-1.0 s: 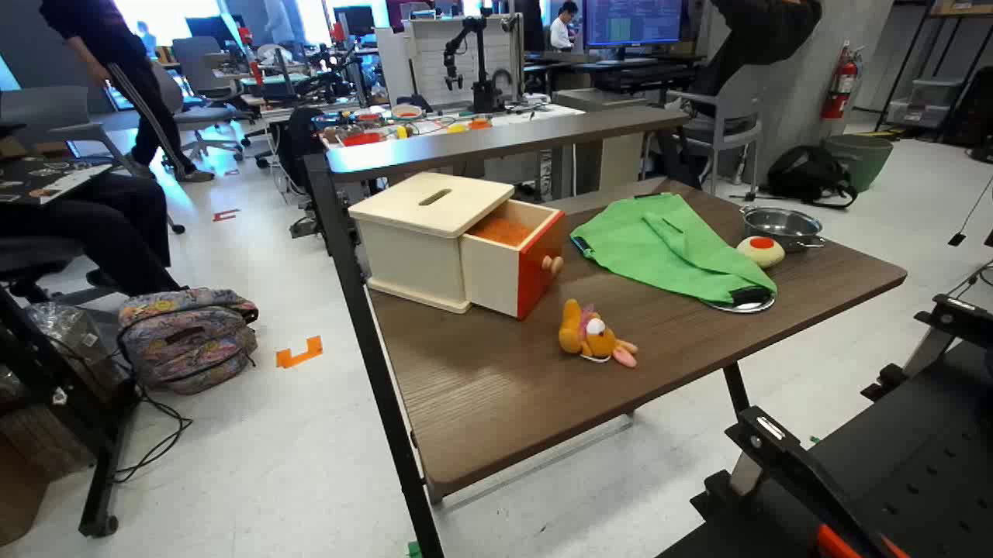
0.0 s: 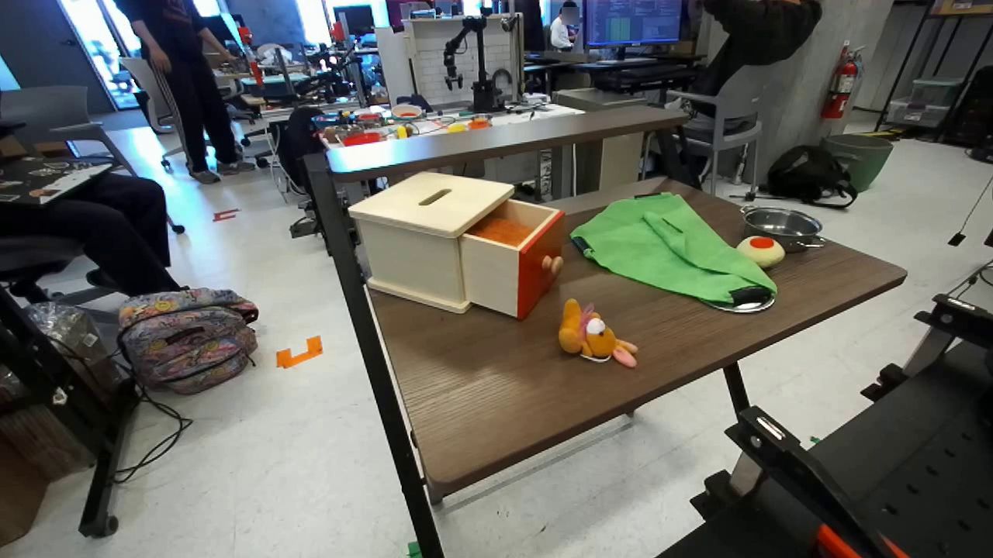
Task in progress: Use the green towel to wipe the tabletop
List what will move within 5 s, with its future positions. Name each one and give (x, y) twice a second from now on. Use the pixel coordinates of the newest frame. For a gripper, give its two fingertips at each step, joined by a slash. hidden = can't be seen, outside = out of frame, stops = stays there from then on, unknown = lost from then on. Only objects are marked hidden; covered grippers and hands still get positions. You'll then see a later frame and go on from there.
green towel: (669, 248) (669, 248) (669, 248) (669, 248) (669, 248) (669, 249) (664, 251) (646, 253) (628, 254) (621, 254) (632, 250)
gripper: outside (784, 22)/(723, 28) (700, 115)/(647, 124) (688, 175)/(639, 187) (687, 175)/(638, 188) (690, 217)/(644, 234) (680, 235)/(636, 254) (651, 236)/(607, 256) (608, 227)/(564, 245) (602, 230)/(558, 246) (607, 235)/(563, 251)

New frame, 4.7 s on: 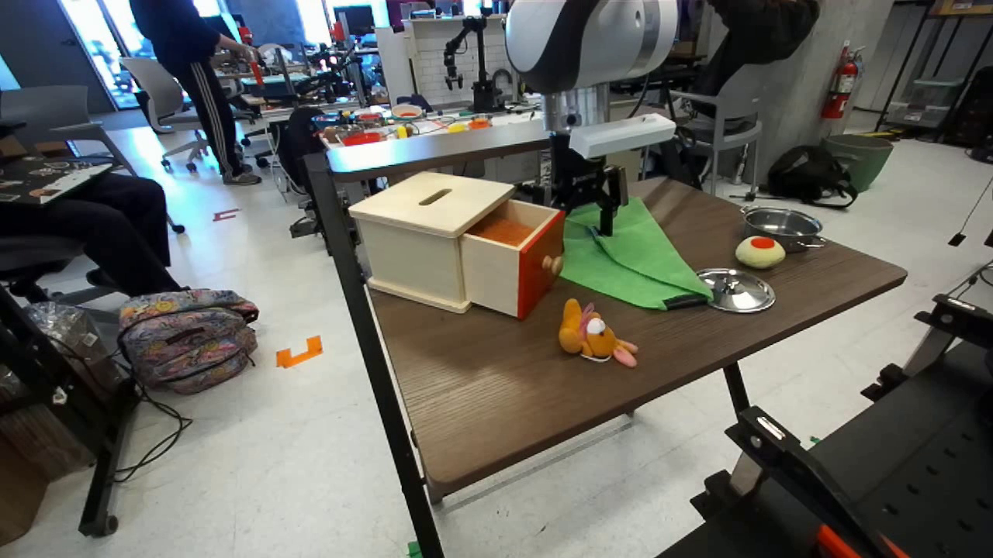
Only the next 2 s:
green towel: (621, 254) (642, 247) (663, 239) (680, 233) (689, 229)
gripper: (604, 235)/(560, 252) (619, 240)/(575, 255) (650, 234)/(606, 246) (678, 228)/(634, 235) (685, 221)/(641, 228)

